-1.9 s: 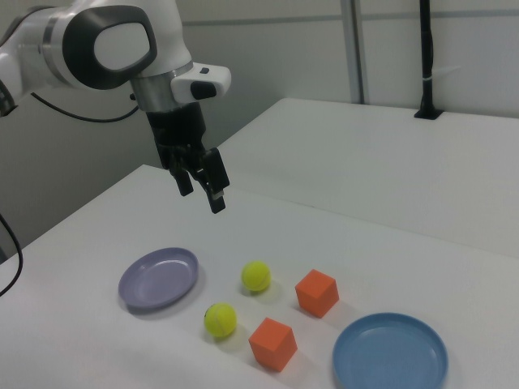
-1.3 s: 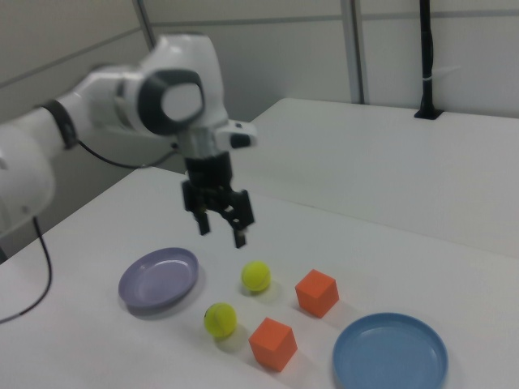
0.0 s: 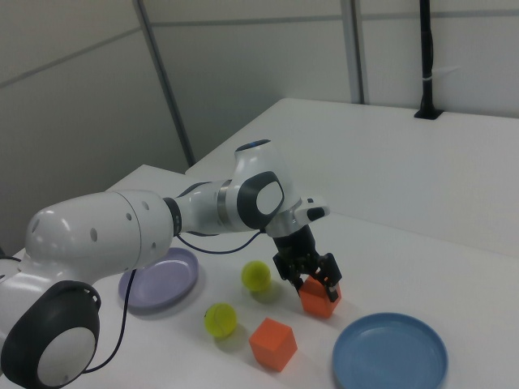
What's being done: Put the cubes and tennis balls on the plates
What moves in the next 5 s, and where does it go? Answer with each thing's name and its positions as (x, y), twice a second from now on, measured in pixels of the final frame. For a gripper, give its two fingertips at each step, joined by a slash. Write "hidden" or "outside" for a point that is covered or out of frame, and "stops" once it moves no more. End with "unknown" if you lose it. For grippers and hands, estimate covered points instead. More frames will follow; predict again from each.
orange cube: (319, 295) (324, 279) (364, 304) (395, 324) stops
orange cube: (273, 344) (273, 344) (273, 344) (273, 344) (273, 344) (273, 344) (273, 344) (273, 344) (281, 337) (292, 327) (334, 326)
gripper: (334, 300)/(304, 296) (331, 286)/(311, 282) (371, 316)/(349, 310) (402, 328)/(380, 321) (408, 306)/(374, 297) (334, 292)/(299, 287) (286, 319)/(251, 317) (281, 338)/(247, 338) (293, 346)/(258, 348) (294, 348)/(271, 348) (341, 334)/(317, 331)

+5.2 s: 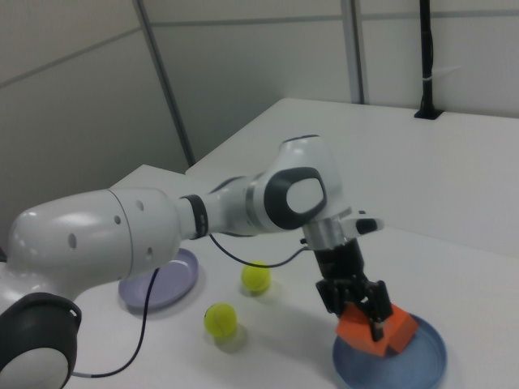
orange cube: (363, 328) (376, 342) (389, 355) (392, 358) stops
yellow tennis ball: (256, 276) (256, 276) (256, 276) (256, 276) (256, 276) (256, 276) (255, 276) (245, 266) (219, 254) (174, 246) (181, 257)
gripper: (375, 339)/(351, 334) (390, 348)/(362, 344) (394, 341)/(357, 335) (336, 279)/(305, 279) (264, 269)/(237, 274) (258, 274)/(231, 280) (266, 276)/(240, 284) (265, 278)/(246, 283) (227, 248)/(209, 254) (183, 247)/(166, 253) (179, 252)/(159, 260)

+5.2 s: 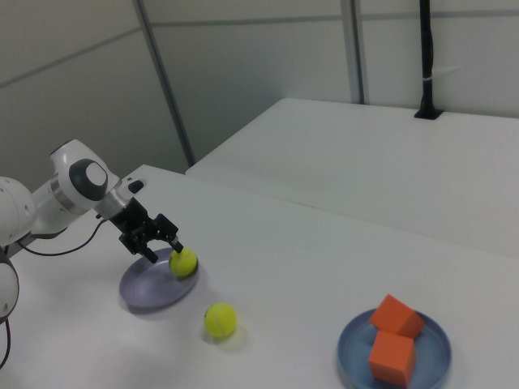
yellow tennis ball: (183, 263) (181, 268) (179, 273) (177, 279) stops
yellow tennis ball: (220, 320) (223, 319) (227, 317) (230, 316) (234, 315) (221, 294) (197, 257) (173, 244) (170, 249) (174, 257) (175, 260)
gripper: (180, 251)/(157, 261) (197, 259)/(173, 273) (233, 295)/(203, 311) (237, 314)/(207, 329) (249, 316)/(221, 330) (253, 313)/(232, 324) (218, 259)/(199, 269) (188, 243)/(171, 253) (174, 253)/(157, 263) (176, 246)/(154, 259) (203, 203)/(179, 206)

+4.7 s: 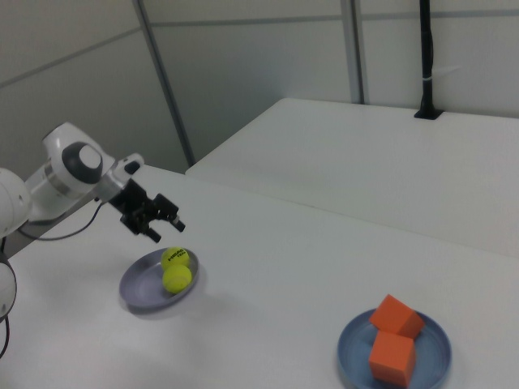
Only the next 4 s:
gripper: (182, 232)/(160, 242) (226, 182)/(201, 179) (252, 195)/(223, 183) (260, 206)/(228, 192) (261, 211)/(229, 195) (272, 225)/(241, 207) (270, 219)/(238, 203) (272, 219)/(237, 204) (274, 219)/(238, 205)

